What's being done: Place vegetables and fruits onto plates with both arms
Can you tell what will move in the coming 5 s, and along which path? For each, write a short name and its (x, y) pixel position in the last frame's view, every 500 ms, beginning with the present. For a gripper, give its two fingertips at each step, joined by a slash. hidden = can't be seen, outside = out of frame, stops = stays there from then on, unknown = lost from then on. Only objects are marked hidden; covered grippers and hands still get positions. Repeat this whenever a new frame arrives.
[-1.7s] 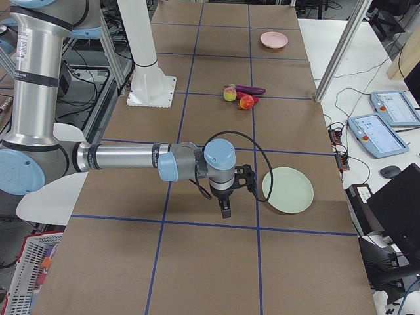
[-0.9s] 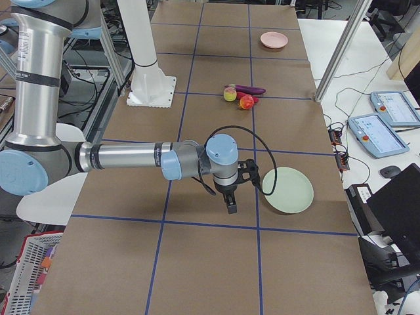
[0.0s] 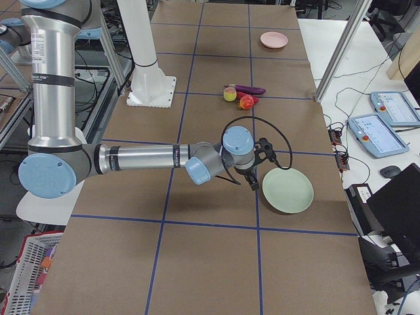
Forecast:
red pomegranate: (247, 102) (247, 102) (247, 102) (247, 102) (247, 102) (247, 102) (249, 102) (254, 101) (261, 122) (270, 153) (278, 181)
robot's right gripper: (243, 164)/(254, 183) (253, 135)/(263, 153) (255, 108)/(261, 123) (249, 93)/(253, 105) (248, 90)/(251, 100) (246, 95)/(249, 104) (245, 99)/(249, 108) (249, 98)/(253, 107) (266, 111)/(271, 121) (275, 142)/(283, 154) (276, 175)/(285, 188)

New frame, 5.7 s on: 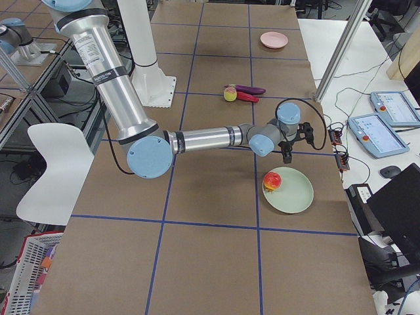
yellow peach: (230, 94) (230, 94) (230, 94) (230, 94) (230, 94) (230, 93) (237, 91) (256, 100) (289, 129) (297, 157) (301, 183)
robot's right gripper: (281, 143)/(285, 160) (264, 105)/(265, 119) (239, 87)/(241, 98) (227, 84)/(229, 94) (226, 89)/(229, 97) (228, 91)/(232, 100) (232, 88)/(235, 96) (253, 93)/(259, 102) (285, 124)/(294, 136) (295, 163)/(305, 177) (298, 165)/(305, 183)

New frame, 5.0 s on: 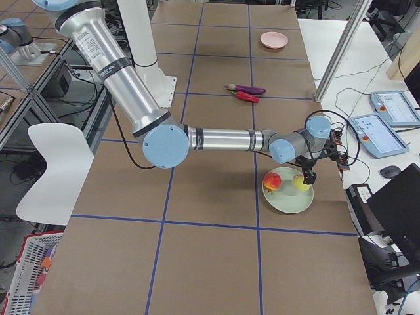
purple eggplant: (247, 89) (247, 89) (247, 89) (247, 89) (247, 89) (247, 89) (247, 89) (248, 89) (253, 84) (258, 80) (263, 74)
robot's left gripper: outside/(249, 1) outside/(249, 1) outside/(250, 0) (259, 6)/(257, 11) (258, 35)/(256, 40) (247, 61)/(245, 68) (237, 77)/(236, 85) (236, 83)/(234, 90) (236, 85)/(235, 91) (238, 86)/(237, 89) (252, 71)/(252, 74)
robot's right gripper: (297, 166)/(305, 183) (288, 162)/(292, 181) (243, 170)/(245, 190) (220, 190)/(220, 212) stops

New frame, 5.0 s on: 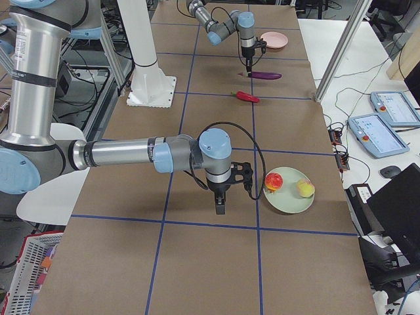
purple eggplant: (262, 75) (269, 60) (275, 45) (280, 31) (276, 38) stops
red chili pepper: (247, 97) (247, 97) (247, 97) (247, 97) (247, 97) (247, 97) (247, 97) (247, 97) (247, 97) (255, 85) (269, 64)
robot's left gripper: (250, 74)/(250, 77) (267, 49)/(267, 52) (274, 31)/(273, 33) (272, 27)/(270, 30) (275, 23)/(272, 30) (271, 47)/(270, 54) (255, 78)/(255, 86) (245, 90)/(244, 98) (244, 95)/(244, 99) (250, 91)/(250, 94) (269, 67)/(269, 69)

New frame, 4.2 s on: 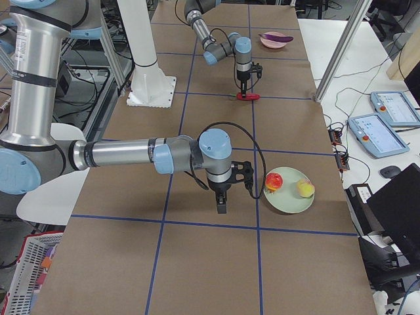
red chili pepper: (247, 96) (261, 76) (275, 55) (277, 40) (275, 38) (274, 40) stops
robot's left gripper: (245, 95)/(245, 98) (259, 82)/(258, 84) (274, 55)/(273, 57) (276, 35)/(275, 38) (275, 31)/(272, 36) (276, 23)/(271, 32) (267, 5)/(264, 11) outside outside outside outside

